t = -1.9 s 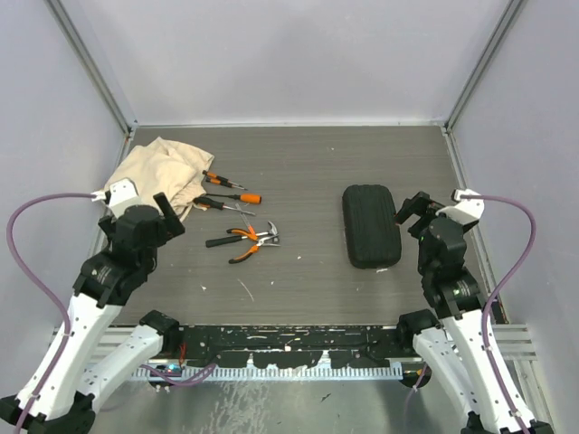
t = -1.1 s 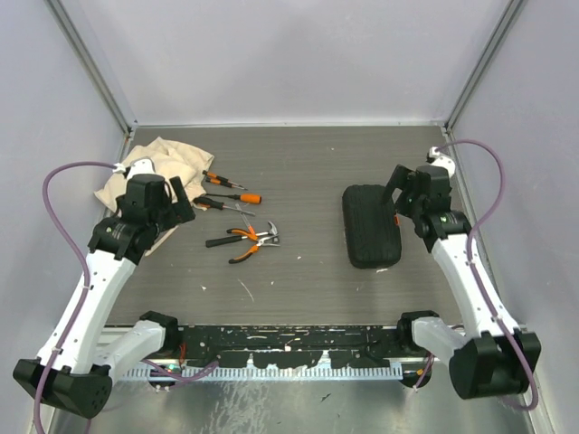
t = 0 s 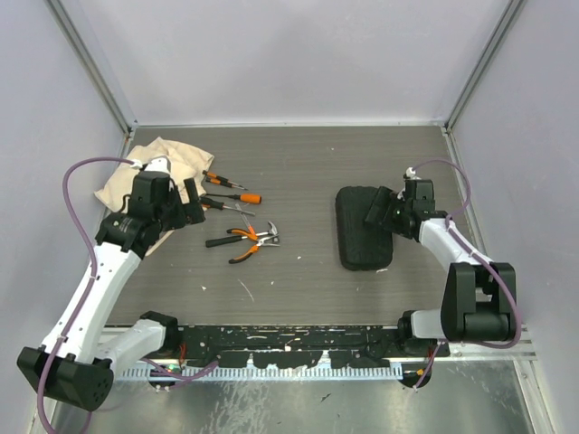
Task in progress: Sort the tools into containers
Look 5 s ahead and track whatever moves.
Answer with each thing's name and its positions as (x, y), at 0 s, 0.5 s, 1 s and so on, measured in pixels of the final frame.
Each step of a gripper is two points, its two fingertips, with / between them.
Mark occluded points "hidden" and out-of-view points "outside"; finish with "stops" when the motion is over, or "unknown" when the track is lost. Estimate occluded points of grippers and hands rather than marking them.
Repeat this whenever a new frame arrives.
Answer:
black tool case with orange latch: (364, 228) (342, 230) (323, 230) (323, 230) (323, 230) (305, 233) (290, 238) (278, 241) stops
orange-handled pliers: (251, 244) (251, 244) (251, 244) (251, 244) (251, 244) (243, 247) (231, 247) (222, 247) stops
robot's left gripper: (167, 218)/(201, 210) (179, 218)/(212, 210) (214, 217)/(245, 216) (259, 216)/(288, 222) (279, 218)/(306, 227) (279, 228)/(304, 235) (257, 241)/(283, 247) (249, 231)/(278, 237) (249, 236)/(276, 242) stops
robot's right gripper: (364, 218)/(390, 229) (340, 235)/(366, 241) (324, 237)/(347, 241) (352, 226)/(377, 235) (342, 221)/(362, 231) (317, 228)/(336, 235) (291, 235)/(309, 239) (300, 223)/(321, 227) (309, 234)/(328, 240) (307, 239)/(325, 245) (303, 233)/(321, 239)

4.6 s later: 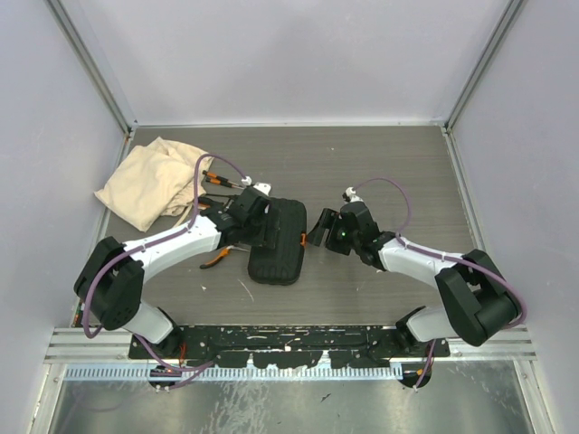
robot's right gripper: (306, 238)/(324, 244) (303, 233)/(320, 239) (303, 238)/(321, 244) (311, 235)/(330, 238) (329, 226)/(350, 231) (319, 235)/(333, 241) (318, 233)/(328, 239) (313, 235)/(322, 241) (311, 237)/(317, 242) (309, 236)/(311, 239) (309, 236)/(310, 238)

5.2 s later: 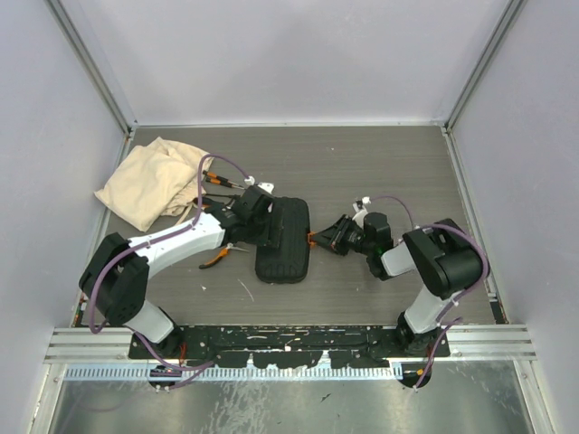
black tool case with orange latch: (283, 240) (297, 240) (312, 239) (345, 224) (363, 217) (365, 217) (368, 219) (371, 221) (372, 222) (365, 221) (357, 217)
robot's left gripper: (254, 237)/(279, 241) (252, 228)/(279, 232) (246, 225)/(273, 229) (241, 227)/(268, 231) (236, 228)/(264, 232) (235, 232)/(263, 235) (233, 235)/(261, 238) (233, 236)/(261, 239) (233, 236)/(261, 240) (235, 238)/(262, 241) (236, 240)/(264, 244)
robot's right gripper: (312, 237)/(313, 238) (325, 231)/(327, 231) (338, 223)/(340, 223) (359, 201)/(360, 201) (364, 190)/(365, 190) (335, 191)/(344, 189) (343, 187)/(360, 187) (387, 207)/(414, 219) (383, 214)/(405, 228) (374, 213)/(391, 229) (370, 200)/(380, 215)

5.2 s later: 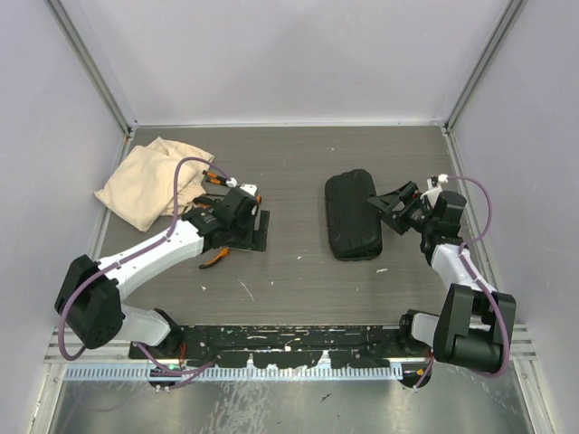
black tool case with orange latch: (354, 216) (348, 214) (345, 215) (334, 217) (323, 222) stops
robot's left gripper: (237, 240)/(264, 244) (239, 239)/(266, 242) (236, 238)/(263, 242) (225, 234)/(254, 236) (224, 233)/(253, 235) (244, 216)/(274, 219) (255, 207)/(287, 214) (258, 211)/(287, 219) (259, 213)/(288, 222) (254, 209)/(282, 219) (238, 205)/(267, 214)
robot's right gripper: (369, 200)/(378, 213) (352, 192)/(361, 202) (312, 200)/(323, 208) (295, 200)/(312, 205) (317, 209)/(339, 213) (331, 219)/(351, 222) (335, 235)/(352, 236) stops

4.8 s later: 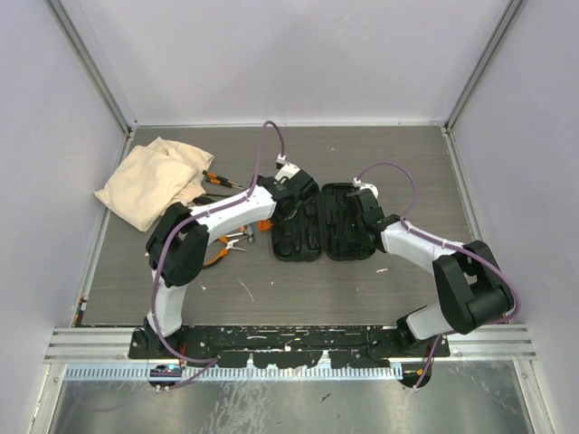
orange-handled pliers: (222, 247) (222, 247) (222, 247) (222, 247) (222, 247) (229, 252) (242, 260) (244, 260) (244, 260) (244, 262) (245, 268)
robot's left gripper: (247, 205)/(275, 215) (217, 209)/(249, 214) (201, 213)/(234, 213) (203, 255)/(235, 253) (203, 258)/(234, 256) (220, 263)/(250, 263) (255, 265)/(285, 270) (232, 248)/(264, 252) (230, 250)/(261, 254) (229, 262)/(260, 264) (232, 269)/(261, 269)
robot's right gripper: (337, 233)/(354, 235) (336, 234)/(353, 235) (334, 222)/(353, 222) (332, 230)/(351, 230) (329, 231)/(347, 231) (327, 232)/(345, 233) (327, 234)/(345, 234) (327, 236)/(345, 236) stops

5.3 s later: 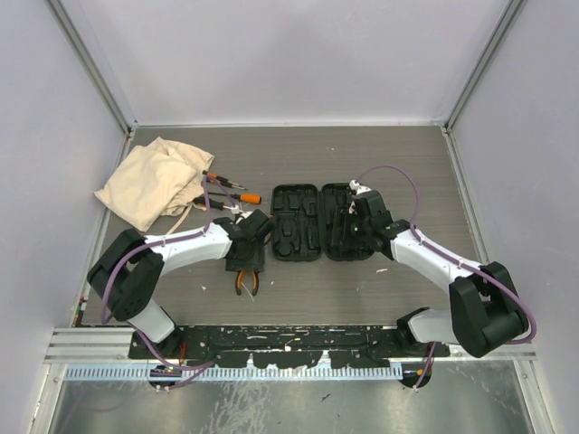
orange-handled pliers: (247, 270) (244, 271) (248, 256) (262, 242) (276, 230) (287, 220) (288, 217) stops
robot's left gripper: (239, 270)/(257, 270) (240, 269)/(251, 269) (242, 256)/(253, 256) (273, 225)/(284, 225) (284, 219)/(295, 219) (281, 220)/(292, 220) (283, 216)/(294, 215) (280, 216)/(297, 215) (277, 207)/(297, 206) (260, 220)/(275, 219) (268, 225)/(276, 224)

